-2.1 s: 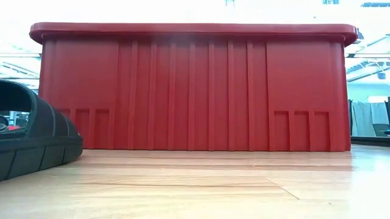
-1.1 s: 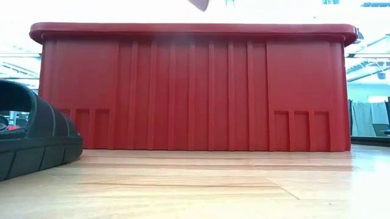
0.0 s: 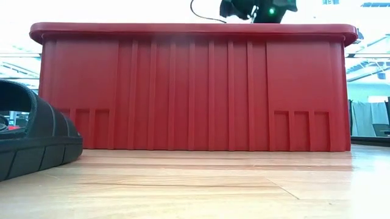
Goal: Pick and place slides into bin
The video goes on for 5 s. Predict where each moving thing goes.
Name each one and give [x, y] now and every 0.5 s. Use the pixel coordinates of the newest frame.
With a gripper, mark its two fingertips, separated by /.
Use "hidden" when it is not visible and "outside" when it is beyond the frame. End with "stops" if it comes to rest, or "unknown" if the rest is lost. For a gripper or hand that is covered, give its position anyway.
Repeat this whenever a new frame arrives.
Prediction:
right gripper: [235, 58]/[241, 60] [234, 78]/[241, 80] [232, 86]/[242, 88] [225, 82]/[244, 85] [218, 56]/[232, 62] [212, 31]/[219, 38] [210, 0]/[213, 0] outside outside outside outside

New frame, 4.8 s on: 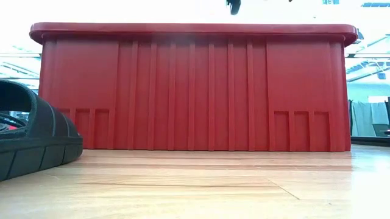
black slide sandal: hidden hidden hidden hidden hidden hidden hidden [5, 123] [41, 91] [85, 51] [130, 11]

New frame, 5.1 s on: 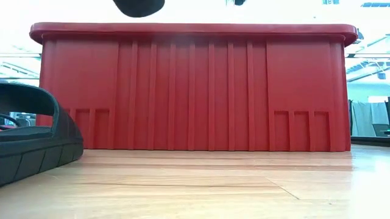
left gripper: outside outside outside [157, 79]/[163, 79] [164, 94]/[170, 94] [165, 101]/[173, 101] [161, 103]/[178, 103] [159, 102]/[182, 100] [163, 91]/[186, 89] [167, 73]/[190, 70] [165, 52]/[186, 47]

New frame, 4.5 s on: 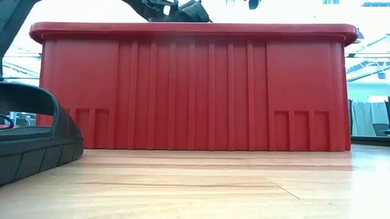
black slide sandal: [34, 135] [34, 135] [34, 135] [34, 135] [34, 135] [34, 135] [34, 135] [38, 136] [46, 137] [50, 136] [48, 134]
left gripper: [167, 73]/[190, 70] [165, 52]/[186, 47] [152, 10]/[154, 4] outside outside outside outside outside [11, 129]/[39, 109] [21, 125]/[52, 112] [30, 123]/[49, 116]

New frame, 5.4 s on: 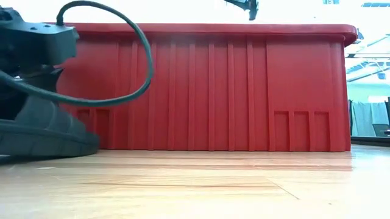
black slide sandal: [41, 130] [30, 84] [23, 56] hidden [127, 3] [152, 15] hidden hidden hidden hidden hidden
left gripper: [34, 122]/[40, 120] [16, 71]/[23, 67] [6, 40]/[13, 35] outside outside [151, 5]/[157, 3] [156, 43]/[162, 41] [161, 70]/[168, 68] [167, 85]/[173, 83] [168, 92]/[174, 90] [168, 92]/[174, 91]

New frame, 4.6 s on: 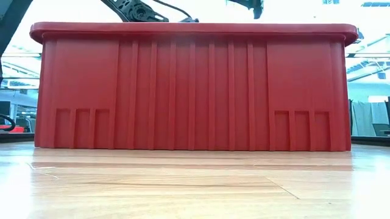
red plastic bin: [193, 88] [193, 88] [195, 86] [200, 80] stops
left gripper: [168, 92]/[174, 91] [168, 92]/[174, 91] [165, 86]/[178, 85] [162, 79]/[177, 77] [164, 79]/[179, 77] [161, 78]/[176, 76] [157, 77]/[173, 75] [155, 75]/[171, 73] [155, 73]/[171, 72] [155, 70]/[171, 68] [155, 70]/[171, 68]

